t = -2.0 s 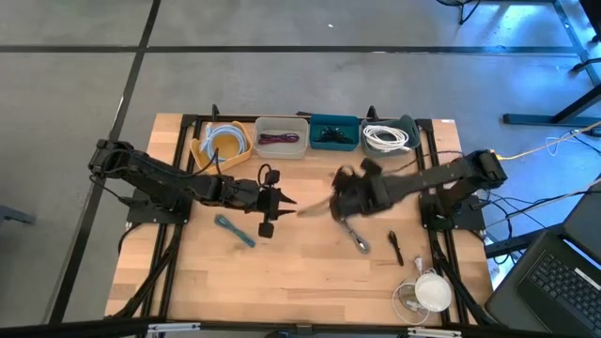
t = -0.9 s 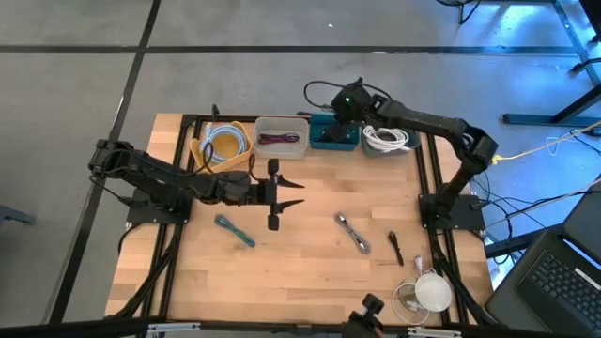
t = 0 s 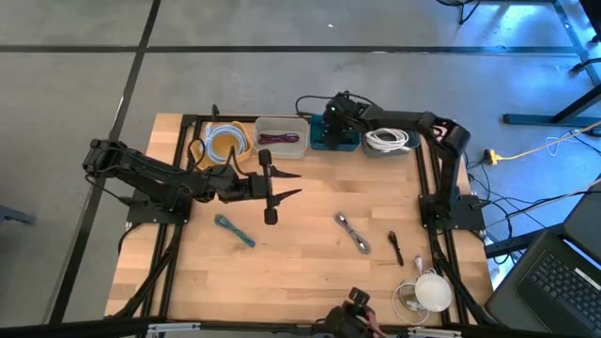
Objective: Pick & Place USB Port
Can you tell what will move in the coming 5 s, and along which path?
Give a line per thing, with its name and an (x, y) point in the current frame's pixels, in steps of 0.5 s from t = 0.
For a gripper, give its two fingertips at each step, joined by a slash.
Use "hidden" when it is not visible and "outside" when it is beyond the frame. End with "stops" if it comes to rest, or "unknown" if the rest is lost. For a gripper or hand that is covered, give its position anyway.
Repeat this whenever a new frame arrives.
grey braided USB cable: (353, 234) (353, 234) (353, 234) (353, 234) (353, 234) (353, 234) (353, 222) (354, 192) (323, 181) (303, 178) (293, 174)
robot's right gripper: (330, 129)/(333, 124) (339, 135)/(344, 127) (359, 193)/(364, 185) (386, 224)/(394, 219) (369, 237)/(375, 232) (359, 242)/(364, 236) (360, 238)/(360, 237) (370, 200)/(371, 200) (330, 184)/(330, 184) (311, 182)/(311, 182) (302, 175)/(302, 175)

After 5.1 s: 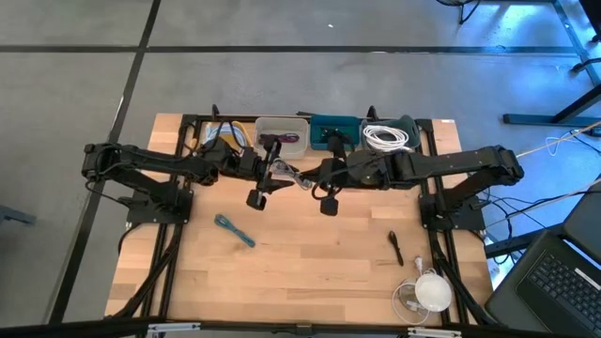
grey braided USB cable: (291, 174) (289, 168) (279, 151) hidden hidden hidden (279, 132) stops
robot's left gripper: (299, 172)/(296, 183) (298, 177)/(297, 179) (301, 153)/(301, 154) (279, 125)/(279, 126) (281, 137)/(281, 138) (275, 128)/(274, 137) (284, 163)/(279, 174) (246, 177)/(247, 191) (249, 186)/(250, 199) stops
robot's right gripper: (301, 175)/(301, 175) (301, 174)/(301, 174) (356, 146)/(363, 137) (356, 147)/(363, 138) (356, 147)/(363, 138) (358, 149)/(365, 140) (380, 186)/(387, 178) (399, 226)/(407, 220) (397, 244)/(404, 239) (396, 247)/(403, 241) (388, 249)/(395, 244)

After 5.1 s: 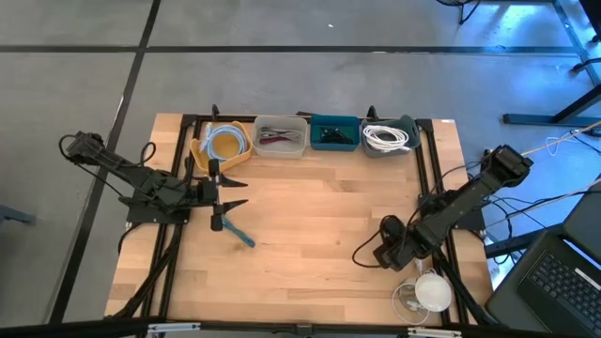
robot's right gripper: (387, 249)/(394, 244) (389, 243)/(390, 242) (358, 202)/(358, 201) (339, 137)/(340, 137) (334, 123)/(334, 123) (336, 124)/(336, 124) (335, 127)/(335, 127) (332, 128)/(335, 122) (328, 138)/(331, 131) (359, 185)/(362, 177) (363, 187)/(365, 179)

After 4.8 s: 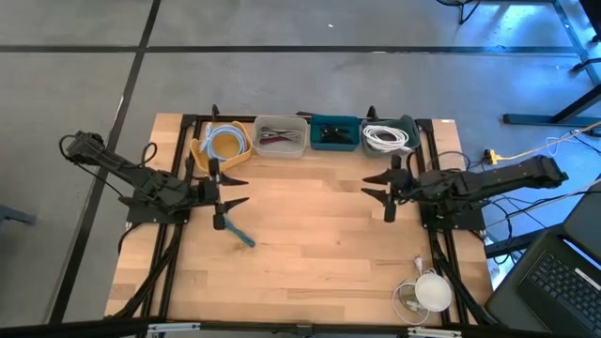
teal USB cable: (235, 231) (235, 231) (235, 231) (247, 211) (269, 173) (277, 134) (280, 137) stops
robot's left gripper: (249, 184)/(251, 197) (254, 210)/(252, 222) (243, 229)/(239, 239) (240, 229)/(239, 231) (272, 180)/(272, 181) (271, 129)/(271, 130) (283, 133)/(283, 134) (285, 133)/(285, 137) (292, 122)/(294, 132) (291, 115)/(291, 126) (273, 166)/(270, 178)

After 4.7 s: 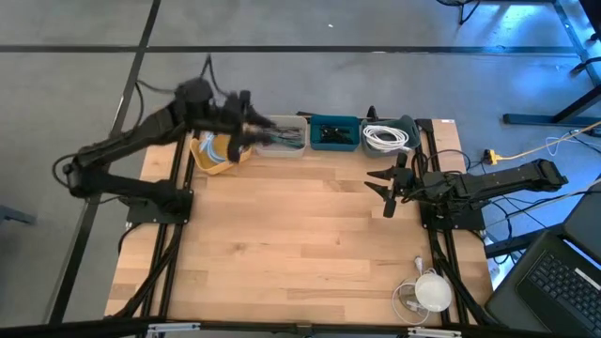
robot's left gripper: (276, 124)/(275, 135) (261, 183)/(258, 195) (245, 182)/(243, 194) (239, 183)/(238, 194) stops
robot's right gripper: (364, 182)/(367, 174) (364, 182)/(367, 174) (364, 182)/(367, 174) (364, 182)/(367, 174) (364, 182)/(367, 174) (364, 182)/(367, 174) (364, 182)/(367, 174) (368, 195)/(368, 186) (377, 188)/(378, 179) stops

